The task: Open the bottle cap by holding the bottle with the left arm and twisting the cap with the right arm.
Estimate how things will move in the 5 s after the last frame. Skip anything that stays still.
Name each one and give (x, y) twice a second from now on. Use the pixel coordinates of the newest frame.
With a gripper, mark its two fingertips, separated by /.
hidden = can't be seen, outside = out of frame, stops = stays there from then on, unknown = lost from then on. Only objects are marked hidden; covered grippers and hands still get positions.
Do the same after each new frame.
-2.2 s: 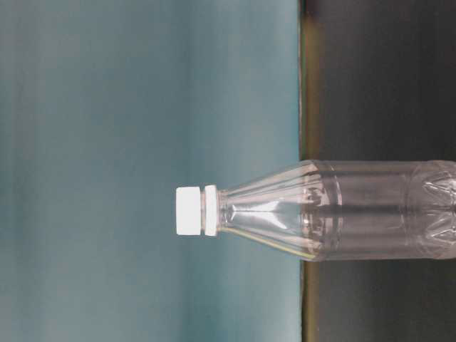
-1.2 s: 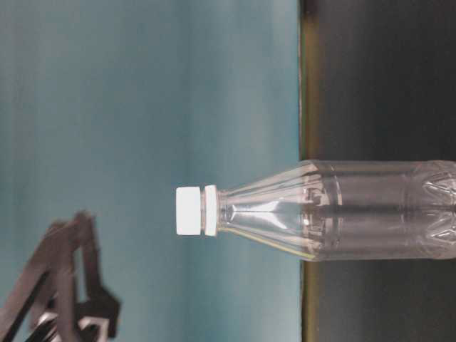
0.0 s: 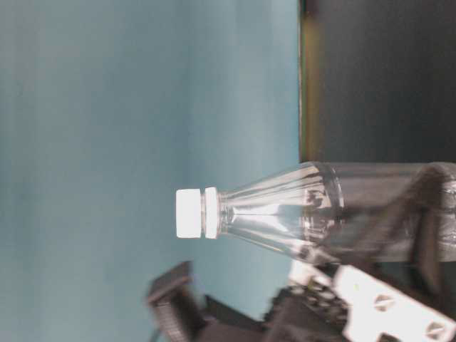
left gripper: outside outside outside (93, 82)/(138, 43) (134, 148)/(165, 104) (175, 215)/(193, 164) (184, 220)/(196, 186) (185, 209)/(192, 198) (188, 192)/(189, 215) (192, 192)/(191, 218) (182, 194)/(183, 213)
right gripper: (435, 167)/(390, 192) (452, 166)/(405, 191) (452, 165)/(405, 191) (452, 165)/(405, 190) (452, 164)/(405, 190) (452, 163)/(405, 189) (453, 163)/(405, 188) (455, 162)/(406, 188) stops

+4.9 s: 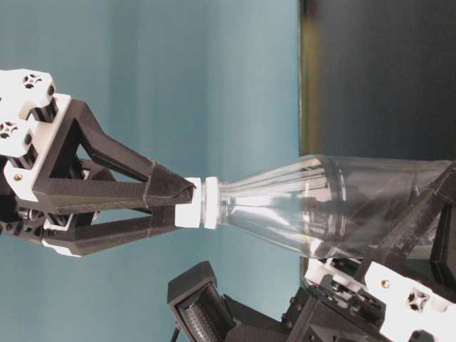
left gripper: (195, 192)/(191, 217) (142, 200)/(154, 197) (89, 208)/(118, 177) (98, 214)/(127, 171) (150, 219)/(167, 177) (193, 221)/(201, 182) (195, 211)/(200, 190) (200, 197)/(196, 208) (207, 188)/(193, 222) (208, 180)/(191, 222) (212, 172)/(194, 225)

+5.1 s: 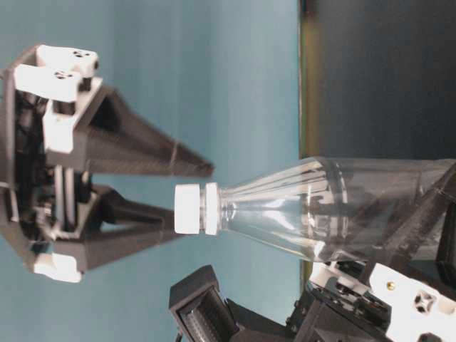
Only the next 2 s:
clear plastic bottle with white cap: (342, 209) (342, 212) (342, 215) (325, 220) (308, 223)
left gripper: (213, 170)/(195, 226) (192, 143)/(178, 195) (148, 97)/(147, 131) (129, 41)/(134, 71) (123, 0)/(129, 33)
right gripper: (455, 164)/(414, 191) (455, 166)/(415, 194) (455, 174)/(418, 202) (442, 186)/(403, 210) (427, 192)/(385, 214)

